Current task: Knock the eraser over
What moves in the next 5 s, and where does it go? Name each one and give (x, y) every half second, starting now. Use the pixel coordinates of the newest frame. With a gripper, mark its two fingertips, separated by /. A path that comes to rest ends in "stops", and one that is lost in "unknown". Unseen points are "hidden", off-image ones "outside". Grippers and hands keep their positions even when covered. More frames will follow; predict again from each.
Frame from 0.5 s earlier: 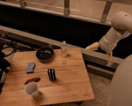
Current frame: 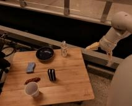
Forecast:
robot's right gripper: (87, 53)/(106, 61) (87, 53)/(106, 61) (87, 53)/(107, 61) (87, 54)/(106, 61) (87, 57)/(99, 62) (85, 59)/(95, 63) (84, 62)/(86, 63) (76, 66)/(77, 67) (72, 68)/(73, 68) (64, 71)/(65, 71) (62, 74)/(63, 74)

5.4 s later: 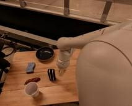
black and white eraser: (52, 75) (52, 75) (52, 75) (52, 75) (52, 75) (52, 75) hidden hidden hidden (51, 90) (51, 90)
robot's right gripper: (60, 75)/(62, 75) (54, 80)/(55, 80) (52, 81)/(53, 81) (50, 81)/(51, 81) (60, 78)/(61, 78) (66, 73)/(67, 73) (57, 67)/(58, 68) (51, 70)/(52, 70) (49, 71)/(50, 71) (47, 72)/(48, 72) (43, 70)/(49, 71)

